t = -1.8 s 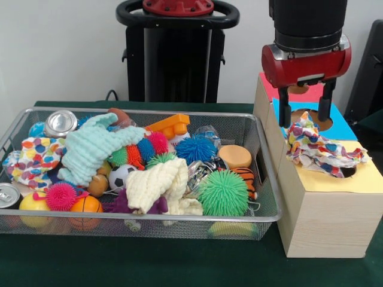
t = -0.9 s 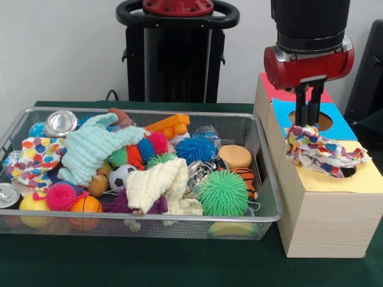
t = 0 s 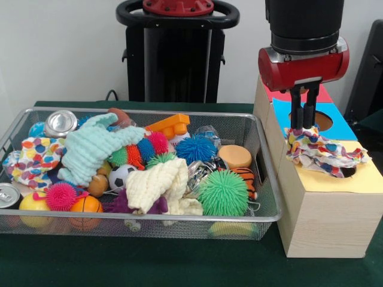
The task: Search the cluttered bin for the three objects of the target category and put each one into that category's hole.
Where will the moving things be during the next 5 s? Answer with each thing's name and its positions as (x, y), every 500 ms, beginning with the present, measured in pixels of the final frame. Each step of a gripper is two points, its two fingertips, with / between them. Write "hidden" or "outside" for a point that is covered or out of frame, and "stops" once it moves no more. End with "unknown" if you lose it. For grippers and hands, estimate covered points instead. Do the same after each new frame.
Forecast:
gripper: (299, 128)/(299, 128) (299, 128)/(299, 128) (297, 124)/(297, 124) (300, 118)/(290, 120) (319, 114)/(290, 120) (332, 115)/(303, 122) (339, 116)/(310, 124) (321, 120)/(292, 128) (309, 121)/(280, 129) (314, 122)/(285, 129) (319, 121)/(290, 129)

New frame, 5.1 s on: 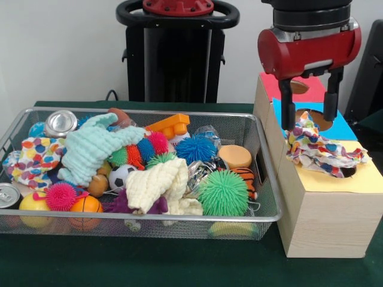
gripper: (321, 121)/(292, 129) (311, 122)/(282, 131) (265, 139)/(237, 147) (247, 142)/(221, 150) (262, 128)/(239, 137) (272, 120)/(251, 129) (282, 114)/(262, 124) (304, 104)/(284, 114) (323, 98)/(303, 108) (333, 97)/(314, 108) (333, 96)/(313, 107)

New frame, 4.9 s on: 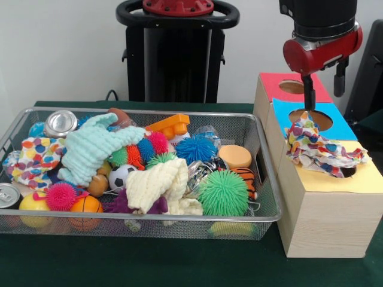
crumpled polka-dot paper: (319, 148) (319, 148) (319, 148) (319, 148) (319, 148) (320, 149) (321, 149) (321, 149) (321, 147) (325, 141) (331, 136)
gripper: (334, 97)/(314, 108) (331, 97)/(311, 107) (321, 101)/(301, 111) (312, 110)/(291, 120) (306, 118)/(285, 128) (310, 124)/(290, 134) (314, 131)/(295, 141) (310, 140)/(302, 145) (307, 140)/(307, 140) (315, 132)/(315, 132) (326, 127)/(326, 127)

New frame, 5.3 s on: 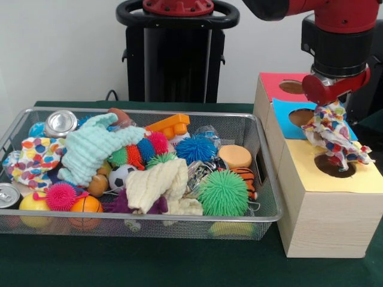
crumpled polka-dot paper: (333, 136) (332, 145) (331, 155) (332, 164) (335, 168) (334, 168) (333, 167) stops
gripper: (330, 127)/(330, 127) (332, 136)/(332, 136) (329, 149)/(329, 149) (330, 162)/(330, 162) (331, 170)/(331, 170) (327, 169)/(327, 169) (322, 176)/(322, 176) (329, 156)/(319, 159) (338, 134)/(316, 139) (342, 114)/(318, 120) (338, 100)/(314, 105)

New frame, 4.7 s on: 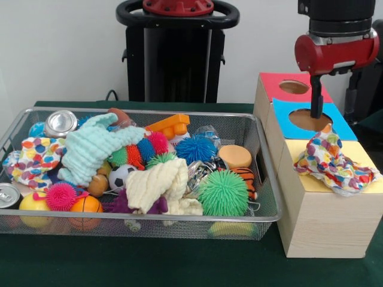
gripper: (341, 109)/(318, 114) (335, 94)/(310, 99) (326, 92)/(297, 96) (328, 99)/(297, 103) (328, 110)/(297, 115) (322, 122)/(292, 128) (316, 131)/(287, 137) (318, 141)/(289, 146) (317, 144)/(289, 149) (322, 143)/(294, 149) (331, 147)/(304, 153)

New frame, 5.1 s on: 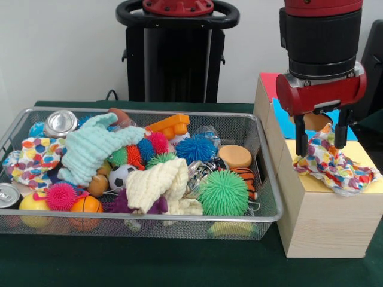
crumpled polka-dot paper: (333, 164) (333, 164) (334, 164) (335, 167) (335, 167) (332, 160) (334, 157) (340, 155) (346, 155) (345, 158) (343, 163)
gripper: (331, 148)/(305, 154) (332, 151)/(306, 158) (330, 155)/(304, 162) (317, 163)/(317, 163) (316, 162)/(316, 162) (312, 150)/(312, 150) (318, 144)/(318, 144) (334, 143)/(334, 143) (347, 143)/(347, 143) (341, 148)/(341, 148) (334, 155)/(334, 155)

